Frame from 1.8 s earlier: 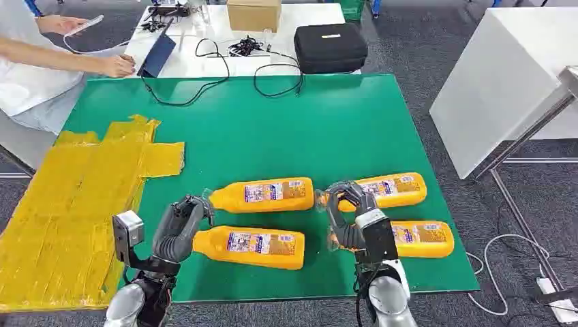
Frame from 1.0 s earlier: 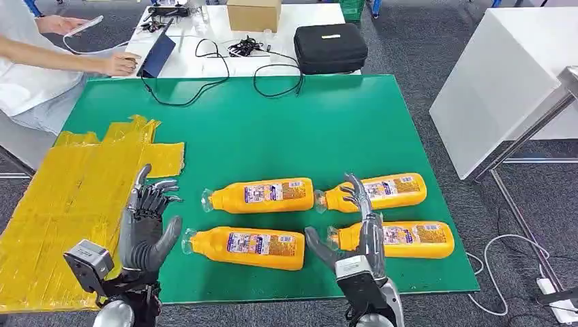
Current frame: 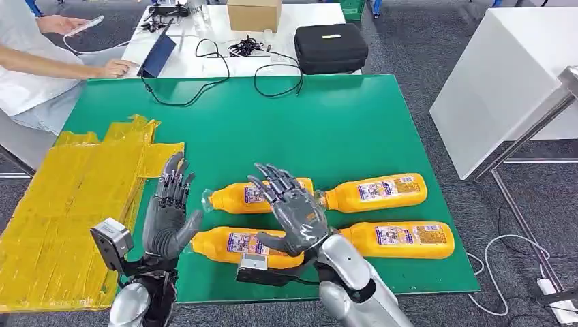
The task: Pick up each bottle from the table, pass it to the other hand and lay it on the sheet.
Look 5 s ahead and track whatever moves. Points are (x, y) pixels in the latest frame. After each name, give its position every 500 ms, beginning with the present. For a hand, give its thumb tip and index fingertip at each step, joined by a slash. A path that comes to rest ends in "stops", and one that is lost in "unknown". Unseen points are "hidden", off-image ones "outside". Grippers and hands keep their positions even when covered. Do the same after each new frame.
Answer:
orange juice bottle: (260, 195) (260, 195) (260, 195) (260, 195) (260, 195) (260, 195) (260, 195) (260, 195) (260, 195) (263, 183) (270, 163)
left robot hand: (198, 212)/(192, 175) (203, 209)/(198, 173) (202, 207)/(196, 173) (202, 204)/(195, 172) (204, 200)/(196, 170) (205, 196)/(198, 168) (206, 193)/(199, 165) (208, 191)/(202, 162) stops
right robot hand: (259, 236)/(249, 177) (264, 228)/(253, 173) (273, 219)/(263, 164) (279, 210)/(270, 156) (274, 204)/(263, 152) (273, 205)/(262, 159) (276, 207)/(267, 165) (284, 209)/(276, 172) (291, 210)/(284, 178) (297, 205)/(291, 169) (303, 194)/(300, 152)
human hand on the left: (88, 21)/(83, 31) (87, 22)/(83, 31) (85, 17)/(87, 25) (83, 13)/(90, 20) stops
human hand on the right: (126, 62)/(139, 65) (121, 59)/(132, 62) (103, 35)/(113, 41) (88, 15)/(98, 23) stops

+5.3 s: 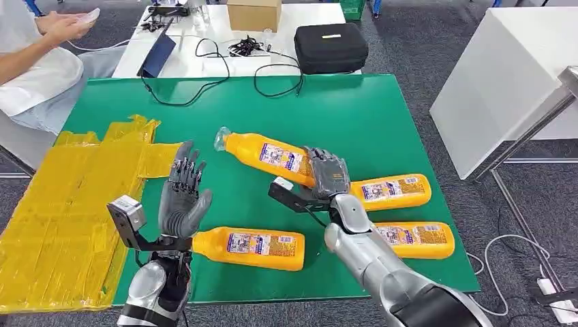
orange juice bottle: (275, 157) (287, 131) (295, 134) (274, 145) (278, 136) (255, 146) (206, 172) (200, 173) (195, 173) (193, 173) (146, 138)
left robot hand: (209, 191)/(204, 163) (215, 190)/(207, 159) (231, 185)/(221, 153) (233, 184)/(222, 149) (235, 186)/(226, 149) (234, 187)/(228, 149) (230, 187)/(227, 148) (226, 188)/(226, 149) (220, 184)/(224, 152) (218, 181)/(220, 155) (180, 143)/(163, 129)
right robot hand: (305, 191)/(305, 148) (304, 177)/(321, 132) (291, 183)/(328, 143) (275, 194)/(309, 152) (280, 187)/(311, 147) (267, 193)/(291, 152) (236, 214)/(251, 165) (232, 216)/(246, 166) (230, 218)/(243, 167) (230, 218)/(244, 167) (246, 215)/(277, 145)

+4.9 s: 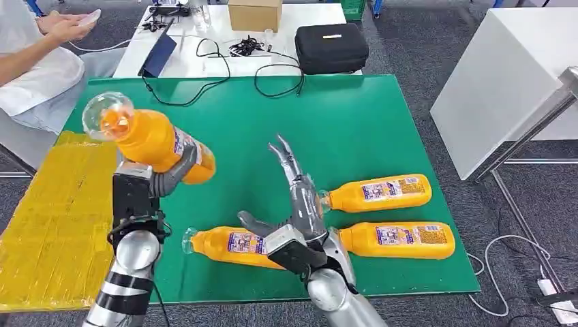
orange juice bottle: (155, 143) (107, 117) (109, 119) (78, 154) (101, 173) (121, 185) (133, 186) (145, 181) (162, 180) (168, 180) (168, 180)
left robot hand: (191, 148)/(177, 136) (138, 124)/(107, 101) (135, 134)/(93, 101) (101, 169)/(83, 131) (117, 189)/(102, 152) (133, 202)/(122, 166) (144, 210)/(135, 164) (152, 205)/(137, 157) (167, 180)/(133, 131) (176, 171)/(131, 120) (189, 181)/(143, 128)
right robot hand: (241, 215)/(270, 145) (266, 216)/(303, 142) (267, 217)/(303, 143) (275, 225)/(308, 152) (275, 227)/(307, 154) (272, 230)/(302, 157) (265, 232)/(292, 160) (261, 243)/(277, 174) (259, 264)/(255, 202) (264, 276)/(247, 221) (272, 277)/(255, 225)

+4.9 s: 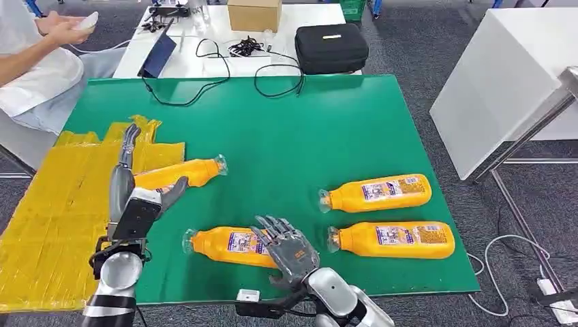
orange juice bottle: (168, 180) (168, 180) (169, 180) (145, 129) (112, 77) (96, 68) stops
orange juice bottle: (246, 247) (246, 242) (250, 228) (257, 214) (269, 194) (278, 175) (266, 174) (243, 181) (220, 188) (206, 193) (206, 193)
left robot hand: (185, 179)/(138, 127) (206, 190)/(161, 131) (217, 192)/(174, 132) (218, 195)/(176, 135) (220, 201)/(185, 149) (221, 205)/(211, 169) (213, 199)/(226, 174) (207, 195)/(223, 172) (202, 190)/(221, 171) stops
right robot hand: (271, 279)/(251, 228) (275, 267)/(268, 214) (275, 257)/(269, 211) (278, 245)/(280, 204) (287, 233)/(297, 190) (293, 223)/(308, 175) (281, 220)/(299, 174) (264, 226)/(276, 178) (246, 232)/(254, 183) (237, 240)/(240, 187) (240, 249)/(238, 190)
human hand on the left: (83, 18)/(89, 24) (72, 17)/(85, 23) (76, 8)/(98, 15) (82, 4)/(110, 11) (93, 8)/(117, 20) (105, 21)/(119, 36) (110, 26)/(122, 41) (117, 31)/(124, 47) (123, 35)/(125, 53) stops
human hand on the right: (82, 23)/(93, 30) (76, 20)/(88, 24) (124, 128)/(124, 138) (121, 124)/(129, 141) (100, 87)/(119, 106) (84, 66)/(99, 82) (74, 41)/(83, 54) (86, 47)/(98, 56) (99, 53)/(114, 58) (107, 56)/(123, 60) (107, 56)/(123, 60)

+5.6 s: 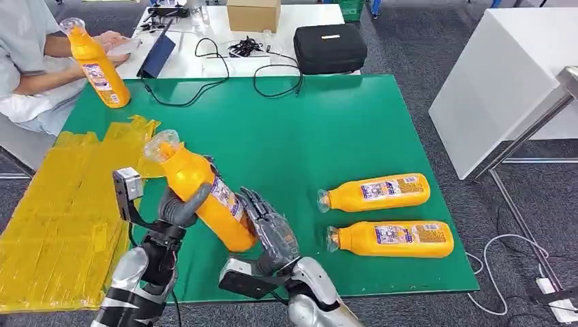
orange juice bottle: (206, 193) (160, 167) (114, 142) (121, 153) (140, 169) (151, 164) (163, 145) (171, 130) (178, 117) stops
left robot hand: (209, 186)/(219, 176) (179, 173)/(183, 147) (150, 159)/(148, 119) (153, 169)/(151, 129) (162, 183)/(161, 146) (167, 188)/(163, 146) (169, 191)/(165, 147) (178, 201)/(176, 155) (194, 216)/(195, 167) (200, 222)/(203, 171) (198, 221)/(204, 169)
right robot hand: (244, 261)/(237, 193) (264, 243)/(281, 174) (284, 224)/(325, 155) (288, 221)/(332, 152) (287, 222)/(330, 153) (284, 224)/(326, 154) (283, 224)/(324, 154) (315, 218)/(343, 151) (369, 207)/(374, 147) (392, 202)/(387, 148) (394, 201)/(389, 155)
human hand on the right: (107, 56)/(124, 60) (107, 56)/(124, 60) (107, 57)/(125, 60) (107, 57)/(125, 60) (107, 57)/(125, 60) (107, 57)/(125, 60) (107, 57)/(125, 60) (90, 54)/(104, 58) (61, 48)/(70, 55) (75, 63)/(82, 73) (120, 92)/(125, 107)

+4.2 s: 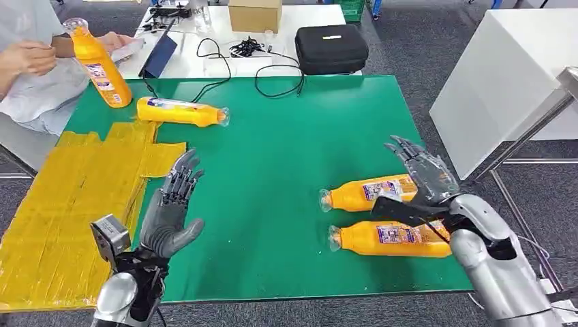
orange juice bottle: (182, 112) (181, 114) (180, 116) (182, 116) (171, 127) (94, 92) (58, 69) (73, 65) stops
orange juice bottle: (377, 193) (377, 193) (377, 193) (377, 193) (377, 193) (375, 191) (373, 188) (372, 172) (364, 151) (334, 156) (301, 162)
left robot hand: (201, 222)/(202, 172) (199, 221)/(203, 170) (198, 220)/(204, 168) (201, 217)/(207, 167) (203, 217)/(210, 167) (210, 215)/(217, 169) (215, 214)/(222, 171) (219, 216)/(225, 174) (230, 219)/(230, 175) (242, 220)/(236, 171) (246, 221)/(240, 169)
right robot hand: (390, 202)/(386, 145) (392, 201)/(387, 151) (395, 201)/(389, 157) (387, 206)/(386, 166) (379, 210)/(380, 171) (376, 207)/(376, 172) (372, 205)/(373, 172) (370, 190)/(376, 154) (357, 173)/(374, 136) (324, 177)/(351, 144) (295, 185)/(319, 150)
human hand on the right: (49, 46)/(56, 53) (93, 75)/(99, 87) (137, 104)/(142, 120) (135, 100)/(146, 117) (145, 111)/(150, 132) (93, 95)/(106, 112) (67, 85)/(85, 99) (73, 77)/(89, 89) (87, 60)/(101, 70) (114, 50)/(129, 59) (118, 47)/(132, 57)

